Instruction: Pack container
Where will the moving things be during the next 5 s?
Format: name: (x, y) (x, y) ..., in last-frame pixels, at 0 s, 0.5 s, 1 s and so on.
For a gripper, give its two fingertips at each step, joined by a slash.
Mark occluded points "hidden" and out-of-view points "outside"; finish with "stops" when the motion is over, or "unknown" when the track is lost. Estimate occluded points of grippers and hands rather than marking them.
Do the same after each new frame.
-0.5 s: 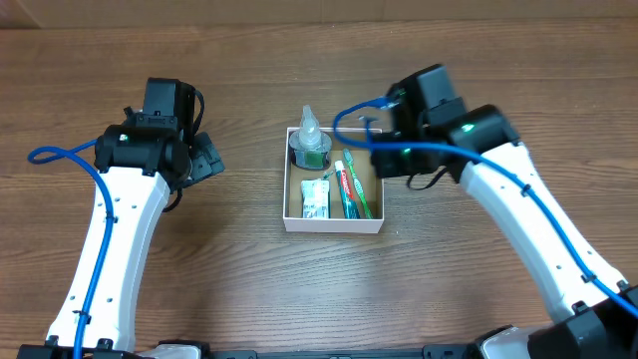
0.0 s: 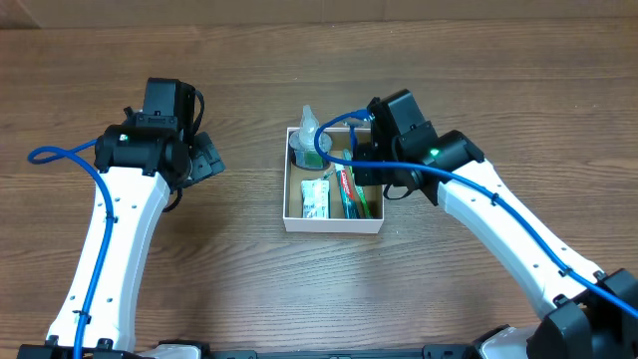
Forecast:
blue razor: (355, 147) (361, 162) (367, 177) stops
robot's right gripper: (358, 167)/(360, 167) (338, 173)/(383, 169) (392, 134)/(443, 138) (475, 203)/(536, 199) (487, 235)/(548, 230) (488, 231)/(550, 226) (523, 243)/(605, 222) (461, 197)/(525, 182) (448, 200)/(505, 189) (439, 208)/(493, 198) (439, 208)/(493, 198)

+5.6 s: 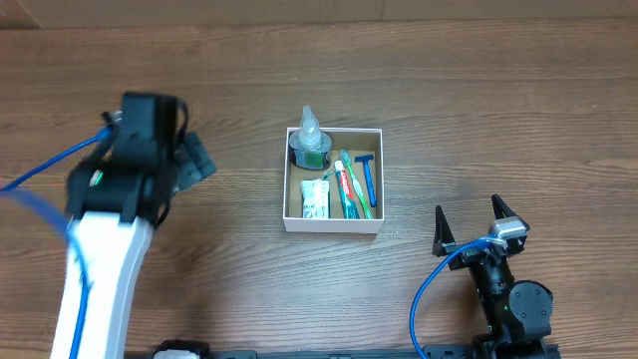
robot's left gripper: (138, 185)/(192, 156) (48, 292)/(106, 263) outside outside (107, 244)/(170, 237) (180, 206)/(234, 213) (171, 210)/(226, 213) stops

